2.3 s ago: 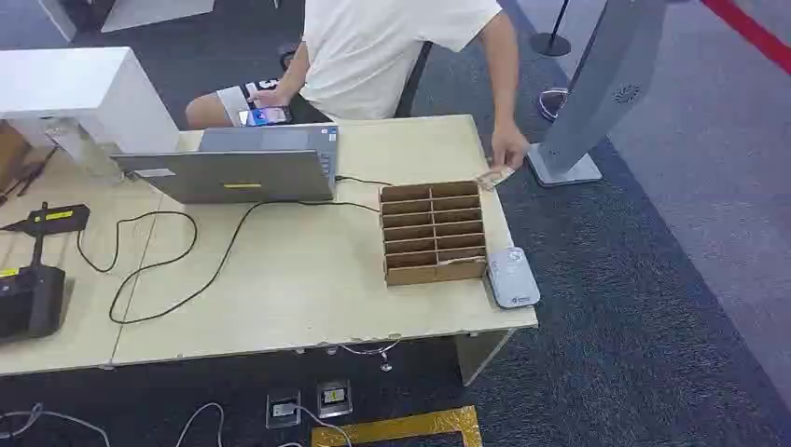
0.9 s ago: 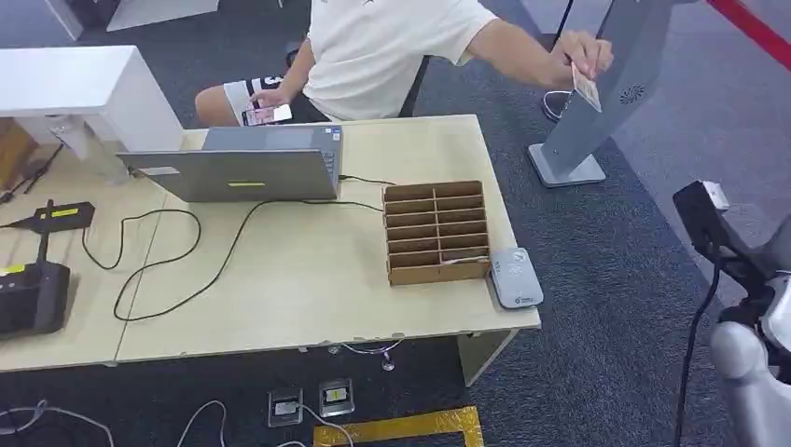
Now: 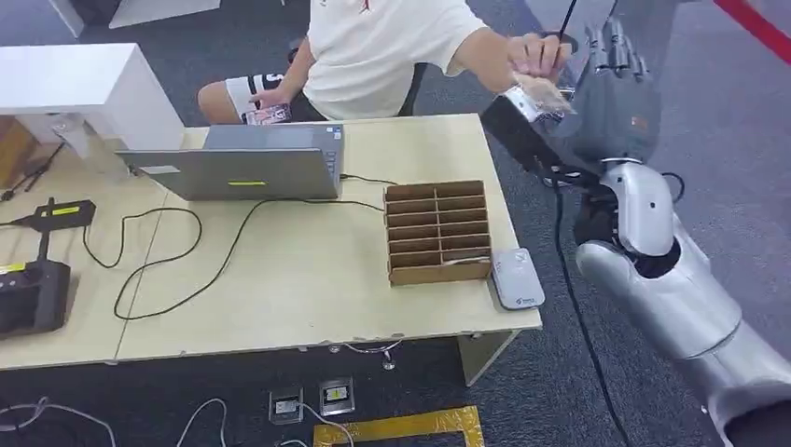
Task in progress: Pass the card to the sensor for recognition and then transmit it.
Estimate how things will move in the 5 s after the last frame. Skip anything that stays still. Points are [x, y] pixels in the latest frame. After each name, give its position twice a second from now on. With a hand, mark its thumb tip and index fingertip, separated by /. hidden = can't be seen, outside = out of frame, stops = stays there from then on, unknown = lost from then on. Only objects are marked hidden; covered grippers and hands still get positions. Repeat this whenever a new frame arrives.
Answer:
printed ID card: [543, 93] [519, 105] [498, 120] [494, 150] [516, 196] [539, 242] [540, 269] [526, 283] [530, 247] [534, 212] [523, 144]
robot hand: [562, 93]/[593, 28] [524, 97]/[554, 46] [490, 108]/[519, 65] [484, 146]/[508, 94] [509, 194]/[528, 157] [533, 242]/[547, 220] [535, 270]/[548, 255] [522, 283]/[535, 272] [523, 247]/[538, 234] [524, 211]/[541, 197] [509, 143]/[533, 121]
human hand on the left: [250, 100]/[260, 115] [248, 99]/[259, 115] [247, 99]/[258, 115] [248, 100]/[259, 115] [251, 105]/[260, 118] [253, 110]/[261, 121] stops
human hand on the right: [520, 78]/[533, 70] [491, 100]/[502, 103] [449, 114]/[453, 119] [367, 97]/[351, 85] [349, 108]/[337, 99] [331, 119]/[323, 113] [324, 124]/[318, 119] [325, 126]/[318, 120] [324, 124]/[317, 119] [323, 123]/[317, 119] [334, 117]/[326, 116]

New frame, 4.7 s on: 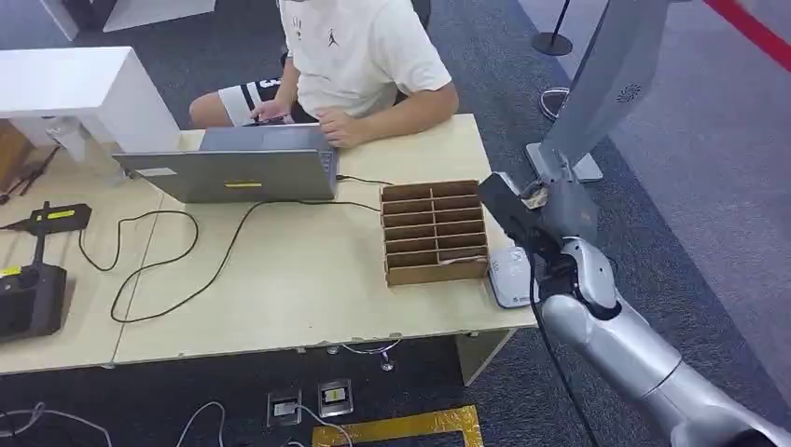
printed ID card: [535, 198] [500, 137] [459, 128] [429, 136] [382, 148] stops
robot hand: [524, 196]/[543, 182] [489, 132]/[511, 109] [459, 115]/[482, 80] [449, 132]/[485, 76] [426, 177]/[477, 101] [417, 235]/[445, 188] [433, 262]/[457, 216] [456, 263]/[477, 214] [458, 264]/[478, 215] [459, 265]/[478, 217] [460, 268]/[478, 225]
human hand on the right: [323, 122]/[316, 119] [376, 120]/[376, 122] [440, 124]/[448, 132] [425, 131]/[430, 139] [389, 143]/[392, 153] [387, 144]/[383, 154] stops

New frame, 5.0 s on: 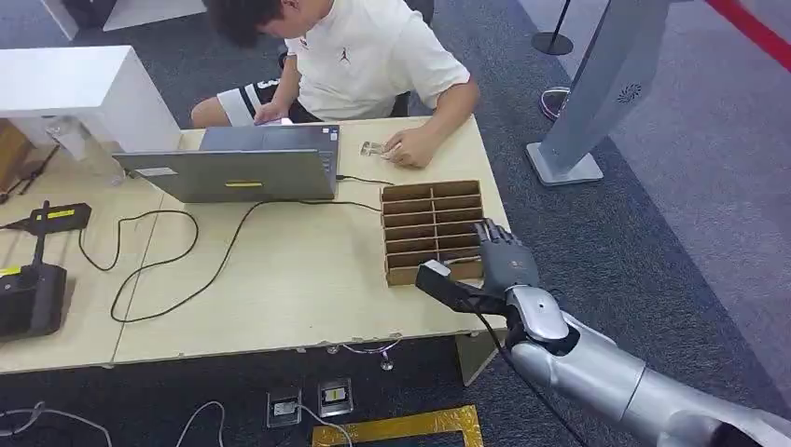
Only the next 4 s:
thin pale card: [463, 261] [463, 261] [465, 256] [466, 255] [467, 256] [480, 230] [471, 197] [455, 164] [446, 144]
robot hand: [460, 268]/[478, 225] [457, 266]/[474, 230] [457, 259]/[473, 236] [455, 259]/[471, 236] [457, 261]/[472, 236] [473, 237]/[486, 211] [466, 202]/[476, 175] [452, 165]/[459, 138] [444, 143]/[449, 116]

